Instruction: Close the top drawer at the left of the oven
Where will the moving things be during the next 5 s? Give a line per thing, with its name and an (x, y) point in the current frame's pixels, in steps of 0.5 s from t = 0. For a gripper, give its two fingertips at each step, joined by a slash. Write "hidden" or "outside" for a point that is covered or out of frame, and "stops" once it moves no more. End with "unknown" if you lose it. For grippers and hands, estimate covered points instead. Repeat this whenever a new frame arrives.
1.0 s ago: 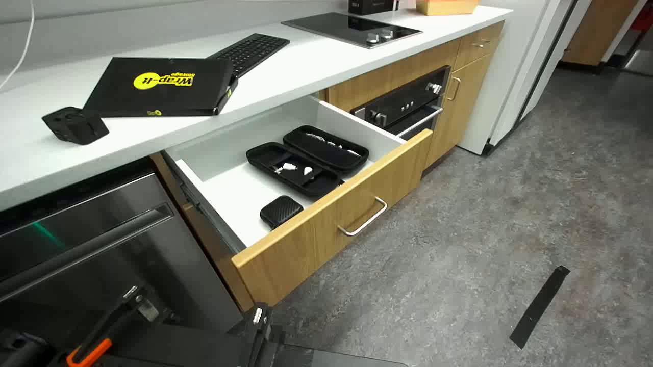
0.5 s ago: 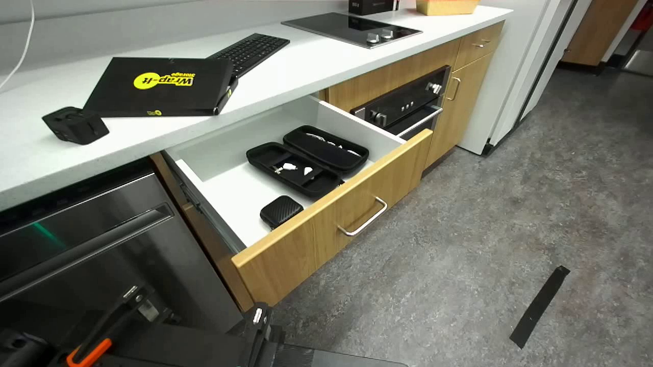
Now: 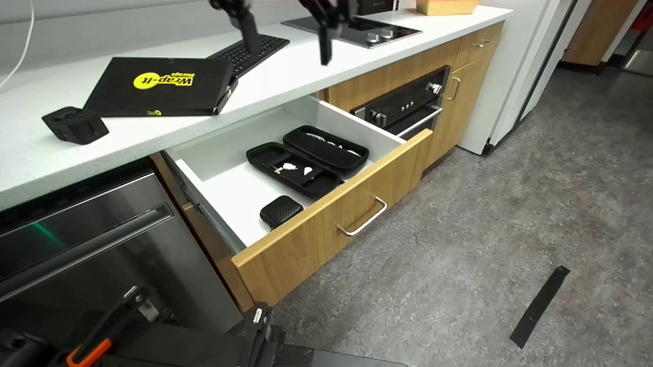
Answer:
wooden drawer with metal handle: (300, 194) (300, 194) (300, 194) (300, 194) (298, 192) (282, 180) (260, 162) (253, 156) (252, 155) (245, 150) (238, 144)
open black zip case: (307, 162) (307, 162) (307, 162) (307, 162) (305, 161) (290, 151) (265, 131) (257, 125) (255, 123) hidden hidden
small black square case: (282, 212) (282, 212) (282, 212) (282, 212) (280, 210) (265, 198) hidden hidden hidden hidden hidden
robot gripper: (253, 54)/(325, 64) (330, 117)/(393, 137) (354, 119)/(413, 138) (415, 163)/(466, 189) (424, 191)/(462, 216) (388, 191)/(419, 213) (357, 166)/(387, 182) (351, 160)/(381, 175) (337, 165)/(366, 184) (319, 170)/(346, 189) (303, 164)/(331, 182)

